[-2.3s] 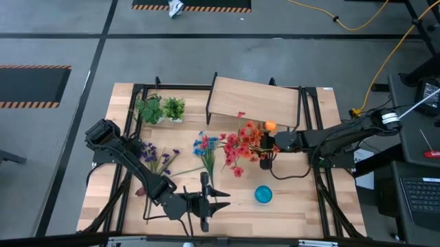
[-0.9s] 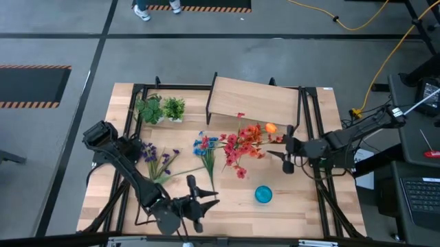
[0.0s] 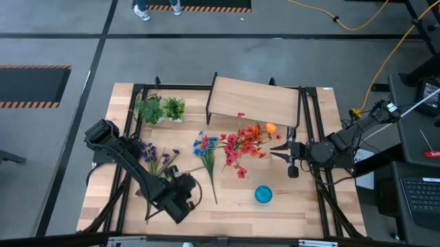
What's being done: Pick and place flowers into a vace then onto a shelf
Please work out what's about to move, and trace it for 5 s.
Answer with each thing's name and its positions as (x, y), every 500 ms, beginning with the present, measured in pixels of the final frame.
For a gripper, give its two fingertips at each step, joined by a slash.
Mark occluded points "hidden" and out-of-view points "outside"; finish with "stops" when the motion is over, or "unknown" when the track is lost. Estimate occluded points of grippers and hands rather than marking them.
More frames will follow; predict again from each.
dark pink tulip: (167, 179) (167, 179) (167, 179) (167, 179) (167, 179) (167, 181) (164, 184) (164, 187) (175, 183) (190, 185) (204, 185)
robot's left gripper: (189, 184)/(191, 189) (169, 184)/(171, 189) (159, 181)/(162, 185) (158, 182)/(161, 186) (160, 179)/(162, 183) (159, 181)/(161, 185) (156, 186)/(157, 188) (157, 188)/(157, 188) (169, 183)/(169, 183) (179, 181)/(179, 181) (198, 177)/(198, 177)
robot's right gripper: (270, 153)/(271, 150) (270, 154)/(270, 151) (269, 154)/(269, 152) (269, 154)/(269, 151) (269, 154)/(269, 152) (269, 154)/(269, 152) (269, 154)/(269, 152) (269, 154)/(269, 151) (269, 154)/(269, 152) (269, 154)/(269, 151) (268, 161)/(268, 158)

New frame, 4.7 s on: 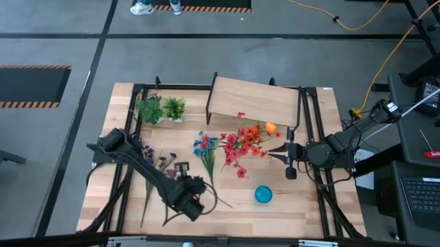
dark pink tulip: (196, 187) (210, 183) (215, 181) (220, 179) (223, 181) stops
robot's left gripper: (189, 180)/(189, 180) (205, 176)/(205, 176) (213, 167)/(213, 167) (219, 167)/(219, 167) (224, 174)/(223, 174) stops
robot's right gripper: (269, 154)/(269, 151) (266, 167)/(265, 164) (256, 174)/(256, 171) (252, 180)/(251, 177) (244, 195)/(243, 192) (237, 192)/(235, 189) (232, 197)/(228, 190) (229, 199)/(224, 189) (227, 194)/(221, 184) (225, 191)/(223, 187) (224, 189)/(224, 189)

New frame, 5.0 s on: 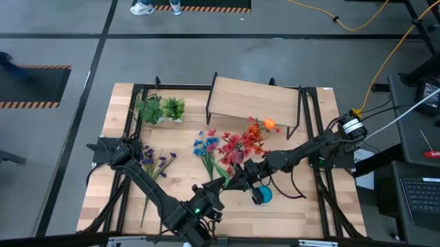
dark pink tulip: (225, 183) (223, 187) (221, 191) (218, 196) (228, 190) (247, 198) (262, 196) (281, 188) (285, 186) (282, 190) (274, 196)
robot's left gripper: (224, 177)/(224, 177) (221, 190)/(220, 190) (209, 185)/(209, 188) (202, 185)/(202, 185) (215, 205)/(215, 205) (219, 201)/(219, 201) (206, 187)/(206, 187) (208, 182)/(208, 182) stops
robot's right gripper: (224, 189)/(224, 189) (224, 191)/(224, 191) (223, 191)/(223, 191) (218, 199)/(218, 199) (229, 193)/(229, 193) (245, 198)/(245, 198) (259, 196)/(259, 196) (276, 195)/(276, 195) (280, 190)/(280, 190) (278, 193)/(278, 193) (272, 196)/(272, 195)

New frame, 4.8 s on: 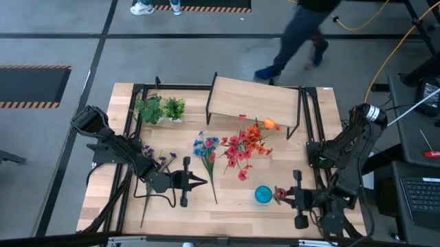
dark pink tulip: (278, 195) (269, 197) (252, 196) (250, 199) stops
robot's left gripper: (208, 182)/(208, 182) (208, 182)/(208, 182) (208, 182)/(208, 182) (208, 184)/(208, 184) (207, 183)/(207, 183) (198, 179)/(198, 179) (166, 193)/(166, 193) (152, 193)/(152, 193) (150, 191)/(154, 193) (143, 192)/(149, 195) (143, 196)/(149, 199)
robot's right gripper: (274, 196)/(274, 196) (271, 196)/(271, 193) (272, 198)/(272, 189) (276, 199)/(275, 192) (271, 197)/(271, 197) (269, 197)/(269, 196) (267, 192)/(267, 191) (264, 189)/(264, 188) (263, 193)/(263, 192) stops

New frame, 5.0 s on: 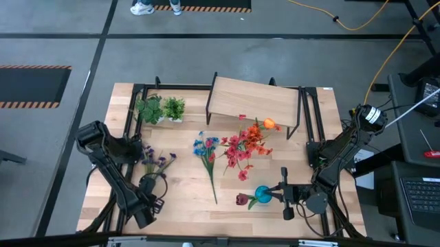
purple flower bunch: (152, 178) (160, 180) (169, 184) (181, 191) (192, 200) (203, 205) (222, 208) (224, 206) (226, 205) (228, 201) (229, 195)
robot's left gripper: (143, 196)/(149, 199) (146, 198)/(150, 200) (159, 199)/(159, 199) (171, 199)/(172, 199) (180, 216)/(180, 216) (193, 214)/(193, 214) (212, 213)/(212, 213) (216, 212)/(216, 212) (218, 205)/(218, 205) (225, 192)/(225, 192) (228, 188)/(228, 188)
robot's right gripper: (263, 193)/(263, 192) (263, 193)/(263, 192) (263, 193)/(263, 192) (263, 193)/(263, 192) (263, 193)/(263, 192) (261, 198)/(261, 197) (257, 215)/(257, 214) (248, 219)/(246, 212) (240, 209)/(237, 198) (237, 204)/(234, 193) (233, 200)/(230, 189)

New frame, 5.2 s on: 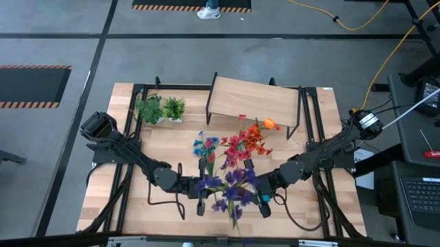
purple flower bunch: (230, 192) (227, 197) (228, 195) (232, 192) (234, 191) (233, 191) (240, 188) (253, 183) (276, 180) (292, 188) (296, 190)
robot's left gripper: (228, 187)/(228, 188) (226, 188)/(226, 188) (227, 188)/(227, 188) (228, 189)/(228, 189) (231, 184)/(231, 184) (232, 182)/(232, 182) (231, 185)/(231, 185) (224, 184)/(224, 190) (218, 192)/(218, 193) stops
robot's right gripper: (232, 199)/(229, 188) (232, 198)/(229, 187) (232, 198)/(229, 188) (232, 198)/(229, 187) (231, 196)/(228, 185) (231, 194)/(228, 185) (229, 190)/(229, 189) (237, 185)/(237, 185) (259, 174)/(259, 174) (276, 196)/(276, 196) (278, 193)/(278, 193)

